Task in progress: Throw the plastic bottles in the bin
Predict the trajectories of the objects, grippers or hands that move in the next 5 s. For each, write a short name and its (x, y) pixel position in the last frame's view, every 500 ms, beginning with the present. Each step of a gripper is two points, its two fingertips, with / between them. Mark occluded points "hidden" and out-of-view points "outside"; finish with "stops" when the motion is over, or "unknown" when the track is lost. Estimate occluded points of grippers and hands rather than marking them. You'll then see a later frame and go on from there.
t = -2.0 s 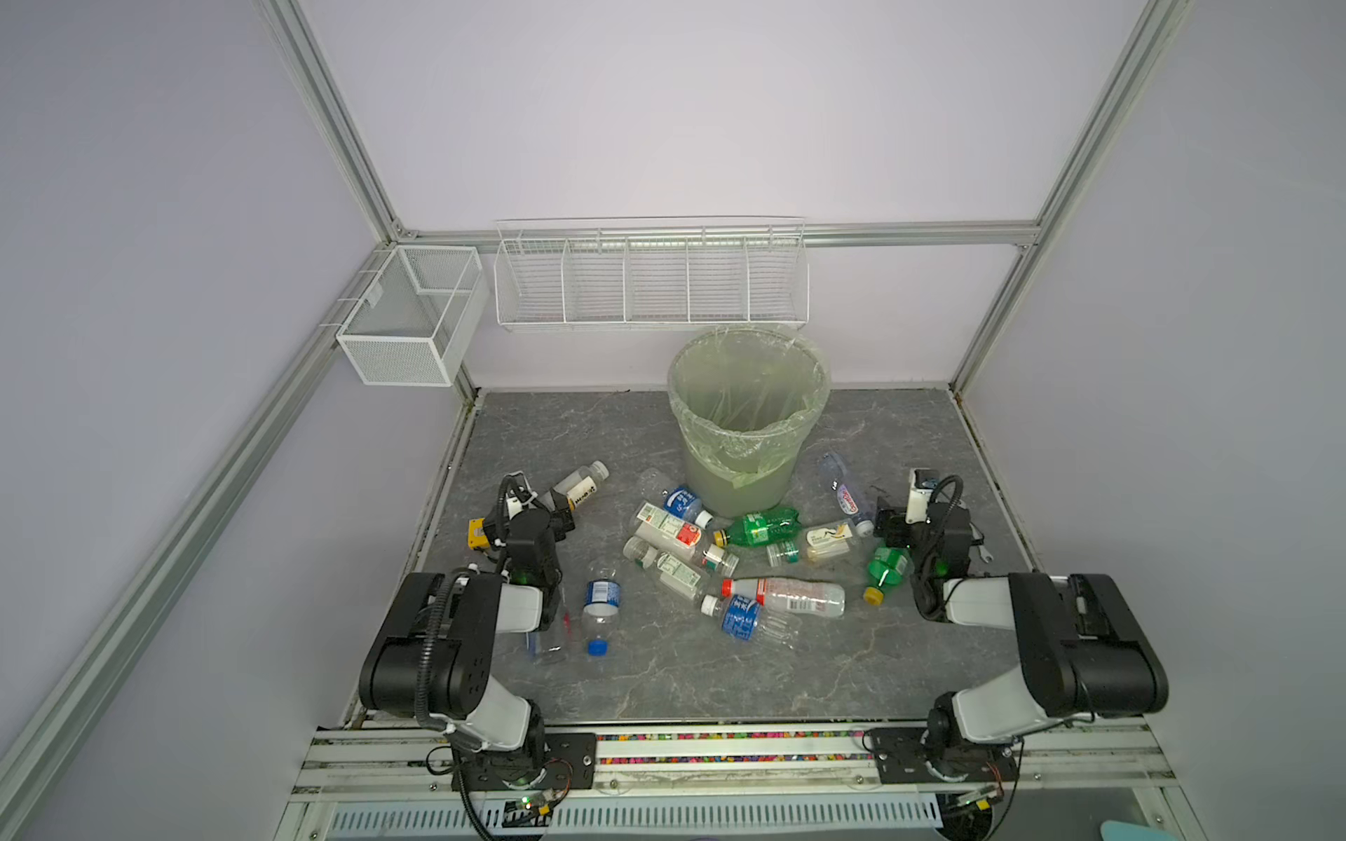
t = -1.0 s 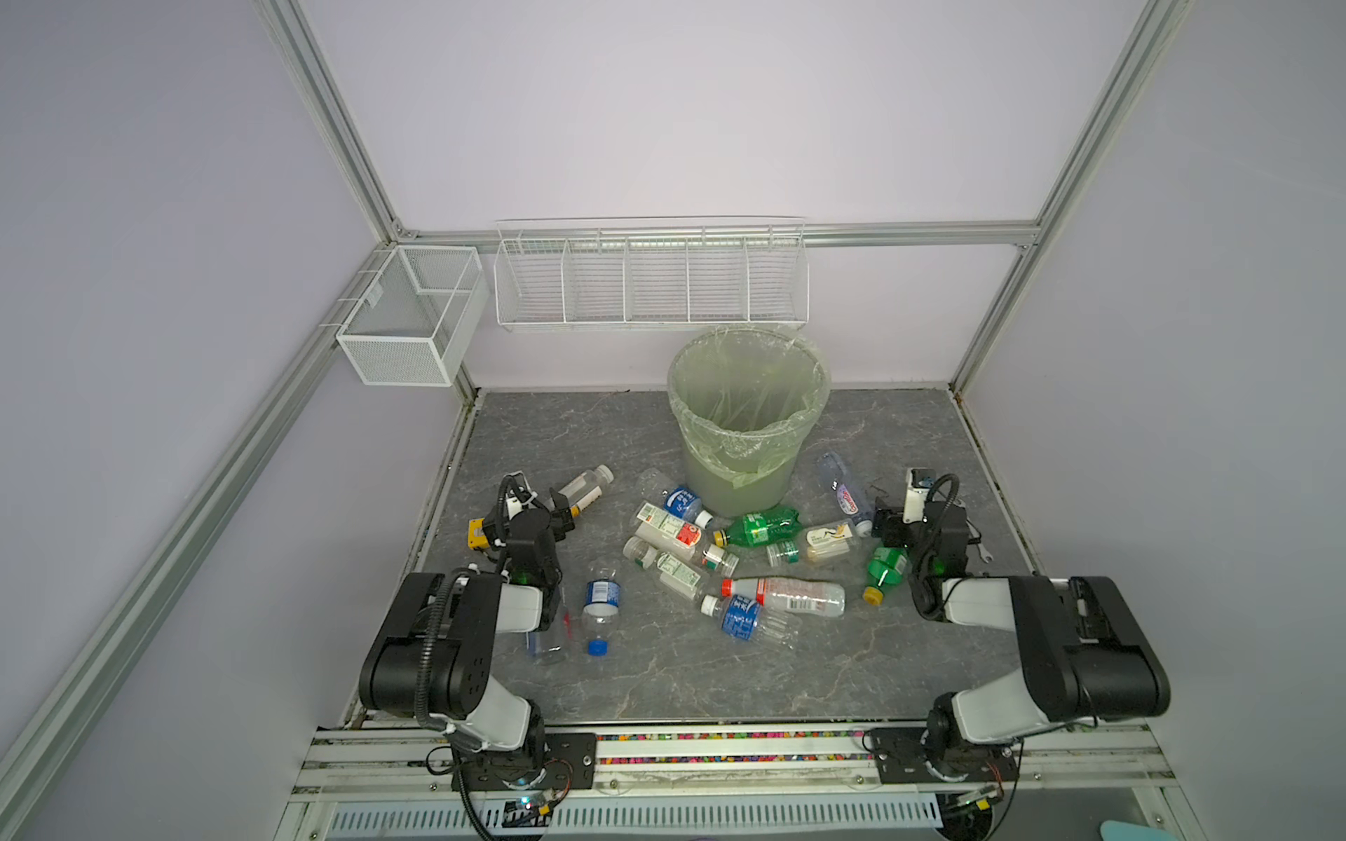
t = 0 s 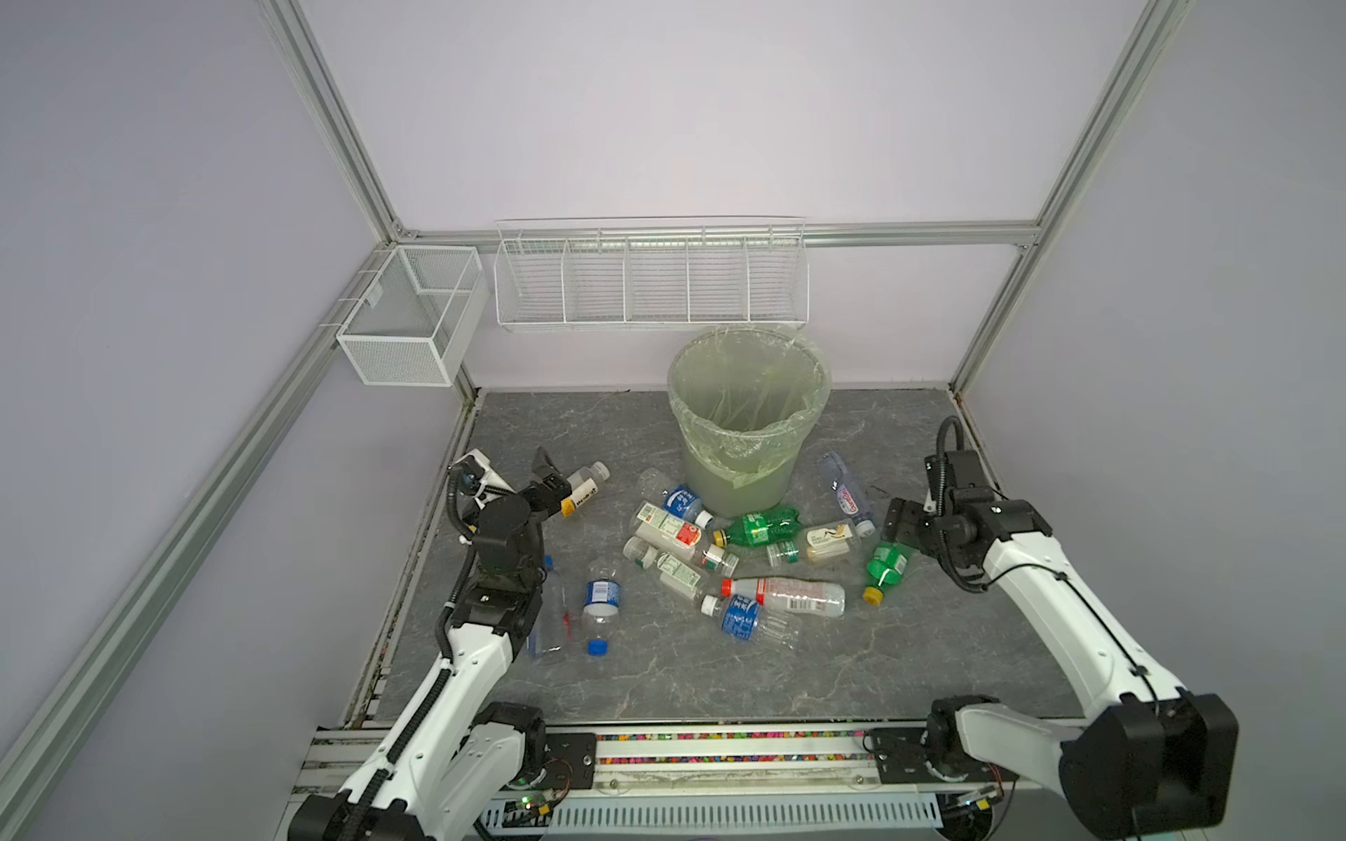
green bottle with yellow cap: (890, 561) (890, 561) (888, 561) (885, 561) (887, 558) (904, 540) (900, 499) (886, 437) (859, 406) (828, 383) (757, 383)
robot's left gripper: (491, 482)/(542, 451) (545, 518)/(591, 494) (567, 532)/(613, 510) stops
robot's right gripper: (887, 525)/(937, 543) (872, 555)/(921, 574) (859, 554)/(909, 572) (867, 554)/(899, 566) (874, 557)/(904, 567) (893, 536)/(924, 547) (888, 498)/(917, 508) (875, 435)/(901, 442) (824, 386)/(848, 388) (815, 387)/(841, 389) (757, 336)/(802, 344)

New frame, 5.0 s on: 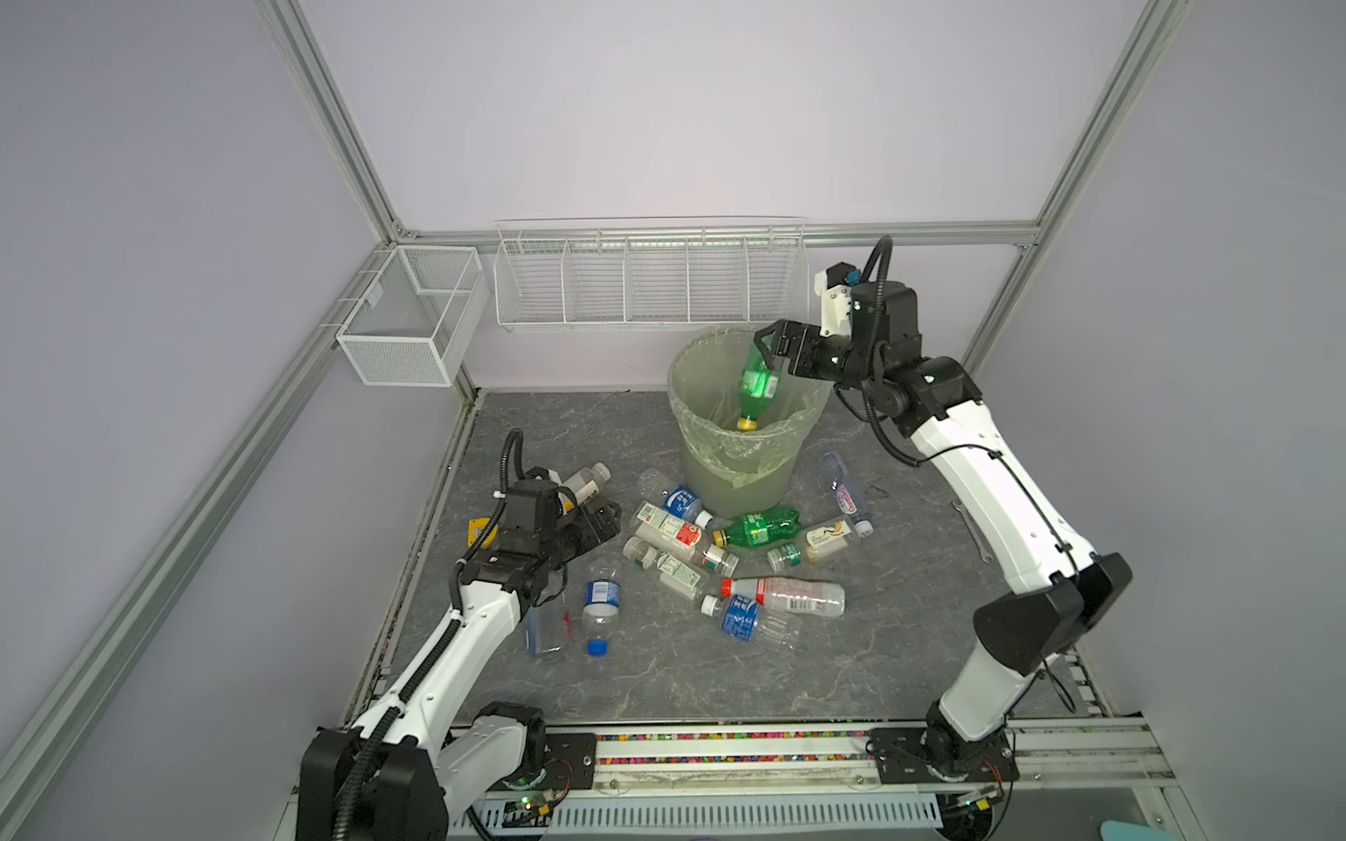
round water bottle with blue cap: (602, 606) (602, 606) (602, 606) (602, 606) (602, 606) (602, 606) (603, 604) (605, 602) (609, 586) (615, 554) (620, 510)
robot's left gripper: (575, 534)/(619, 509) (576, 535)/(618, 509) (579, 549)/(622, 523) (584, 572)/(632, 551) (578, 591)/(629, 570) (580, 613)/(632, 594) (584, 620)/(626, 604) (595, 613)/(624, 602) (601, 600)/(628, 590) (608, 565)/(633, 554) (615, 521)/(640, 511)
robot's right gripper: (757, 336)/(802, 344) (776, 367)/(819, 372) (799, 435)/(843, 437) (809, 478)/(853, 480) (814, 495)/(859, 496) (816, 501)/(861, 502) (816, 503)/(860, 505) (816, 506)/(860, 508) (818, 509)/(863, 512) stops

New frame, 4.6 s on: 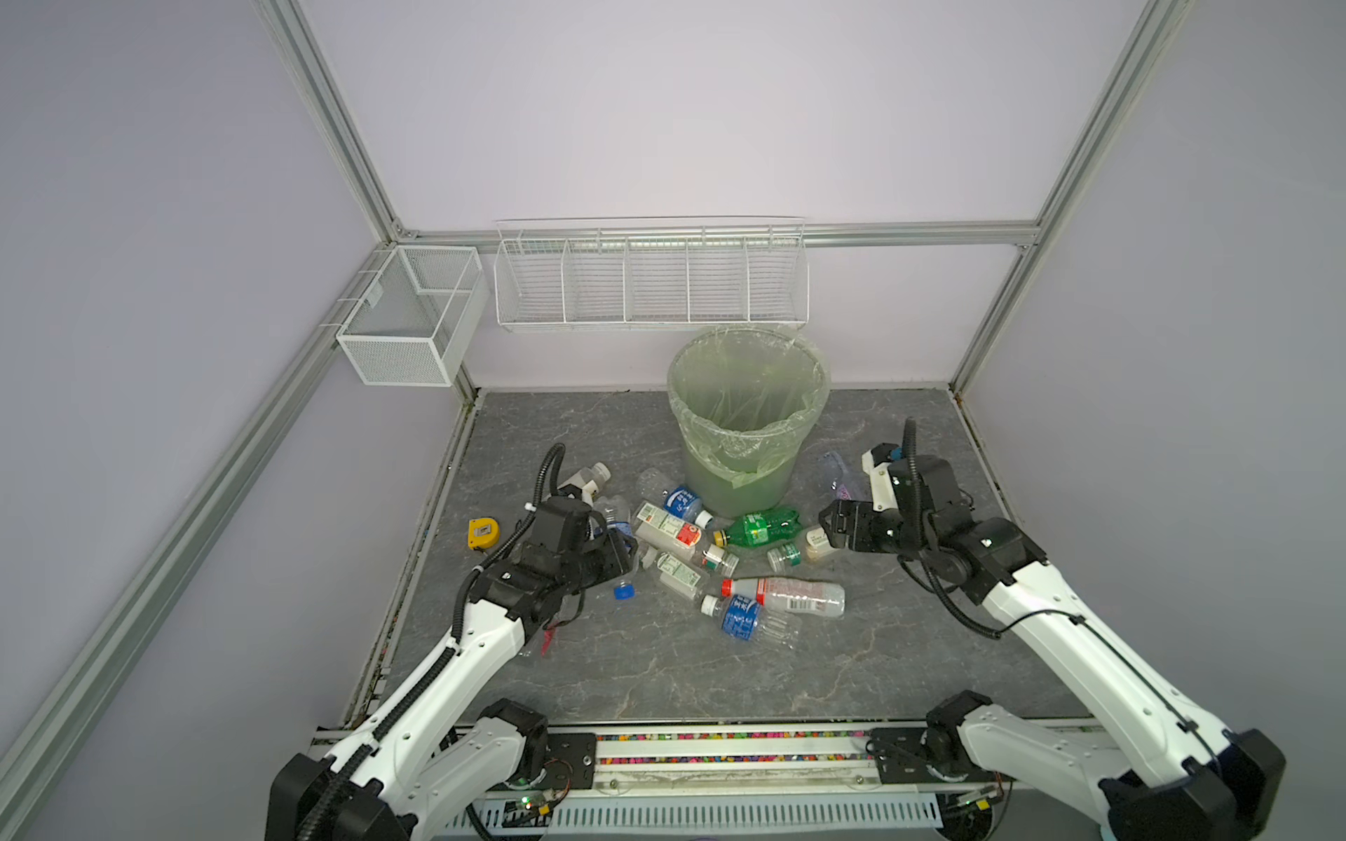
round water bottle with blue cap: (618, 545) (621, 501) (627, 460) (652, 424) (677, 387) (718, 370) (746, 405) (748, 421) stops
robot's left gripper: (609, 556)/(635, 546) (616, 510)/(641, 501) (618, 470)/(643, 461) (633, 431)/(659, 422) (663, 393)/(685, 382) (719, 365)/(741, 353) (719, 357)/(764, 333) (664, 365)/(717, 348) (596, 462)/(650, 447) (562, 519)/(619, 507) (538, 574)/(592, 548)

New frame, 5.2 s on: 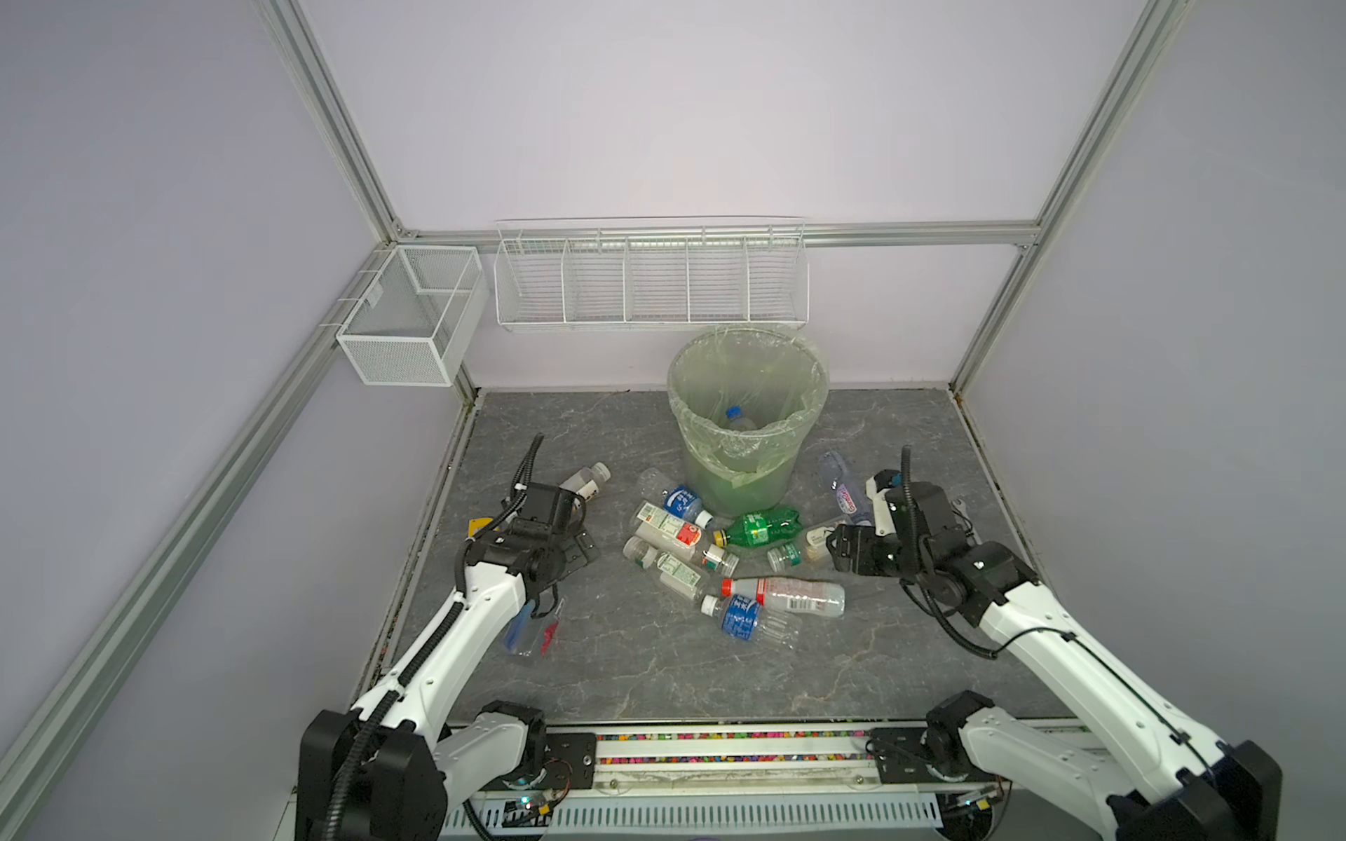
square clear bottle with blue cap: (541, 610) (541, 610) (541, 610) (541, 610) (556, 607) (566, 603) (564, 597) (570, 566) (580, 515) (596, 462) (606, 445)
robot's left gripper: (531, 580)/(583, 548) (516, 612)/(547, 554) (534, 647)/(529, 584) (542, 658)/(527, 599) (548, 655)/(526, 602) (538, 647)/(532, 601) (532, 623)/(538, 590) (527, 569)/(545, 541) (551, 496)/(573, 479) (580, 430)/(599, 419) (598, 407)/(611, 397)
robot's right gripper: (828, 541)/(874, 544) (828, 544)/(875, 547) (833, 545)/(880, 546) (838, 545)/(885, 547) (840, 545)/(887, 547) (841, 544)/(888, 547) (840, 547)/(887, 549) (834, 541)/(881, 545) (841, 534)/(887, 541) (843, 530)/(889, 538) (855, 530)/(904, 538)

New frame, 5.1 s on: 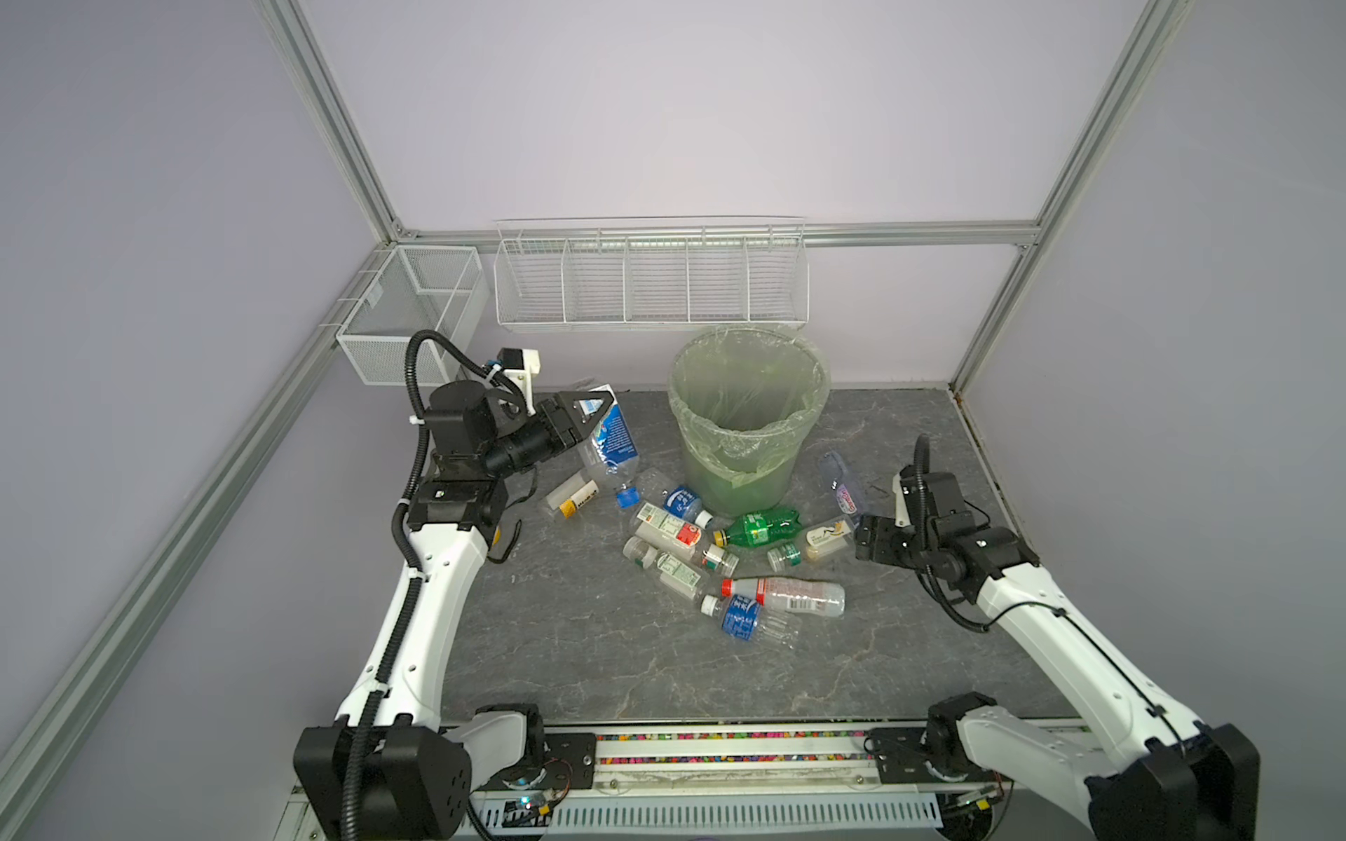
square clear bottle with blue cap: (608, 444) (608, 453) (648, 389) (717, 394) hidden hidden hidden hidden hidden hidden hidden
robot's left gripper: (597, 409)/(610, 399) (590, 446)/(606, 436) (631, 345)/(651, 335) (689, 308)/(734, 288) (656, 292)/(708, 271) (634, 391)/(688, 390) (603, 437)/(648, 424) (571, 459)/(622, 443) (556, 464)/(610, 450) (558, 488)/(608, 467) (566, 495)/(613, 473)
robot's right gripper: (856, 535)/(905, 543) (855, 541)/(903, 548) (855, 537)/(903, 545) (863, 538)/(912, 547) (862, 536)/(912, 544) (855, 517)/(904, 522) (842, 502)/(888, 506) (842, 493)/(886, 498) (828, 487)/(872, 493) stops

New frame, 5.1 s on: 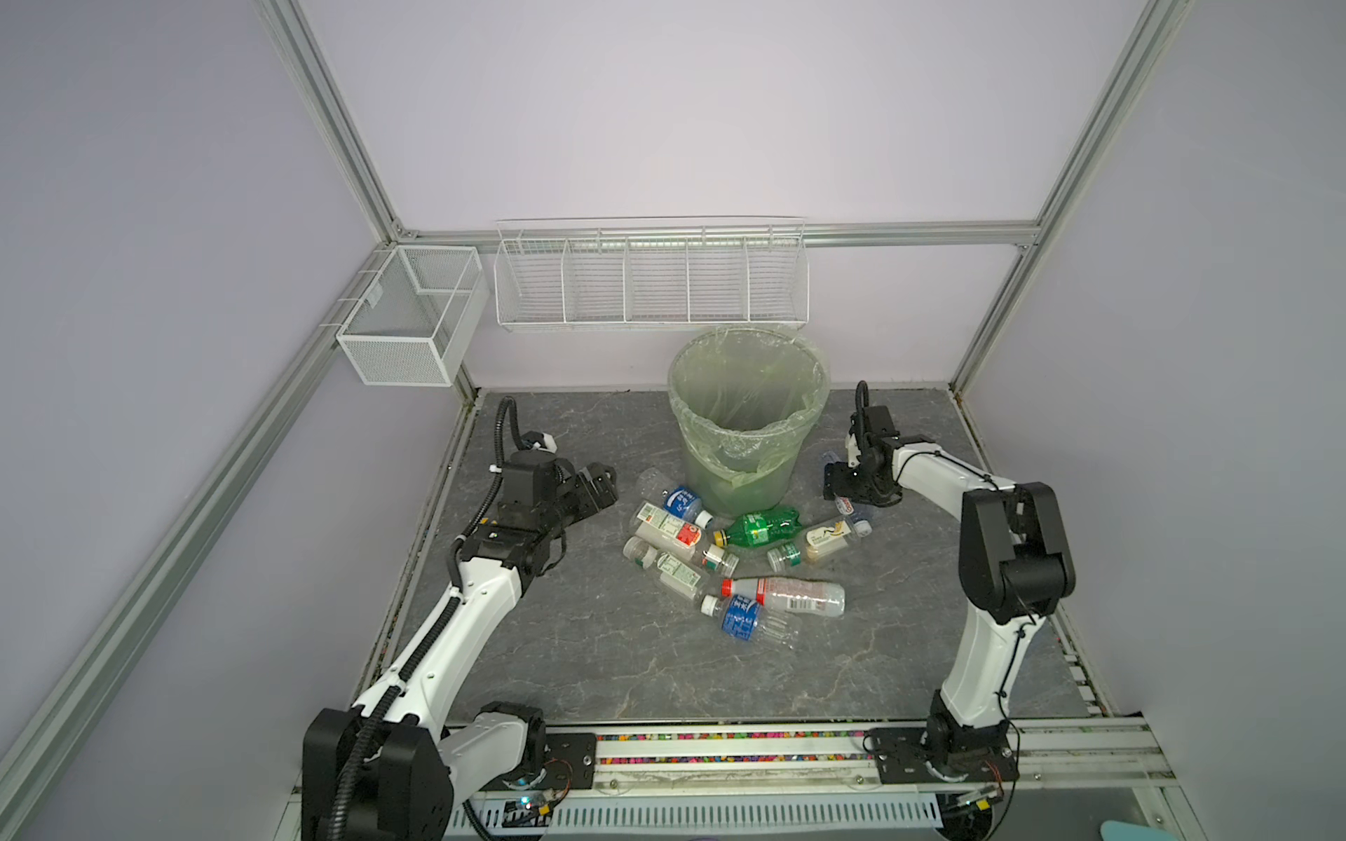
clear bottle with purple label: (843, 490) (839, 490) (850, 490) (858, 486) (868, 464) (878, 447) (873, 448) (865, 444) (807, 341) (744, 392) (710, 418)
robot's right gripper: (824, 492)/(861, 497) (826, 496)/(852, 498) (835, 494)/(858, 497) (842, 485)/(866, 490) (852, 465)/(877, 471) (862, 450)/(888, 454) (859, 455)/(885, 453) (847, 458)/(872, 456) (785, 334)/(824, 338) (794, 365)/(837, 367) (813, 437)/(857, 437)

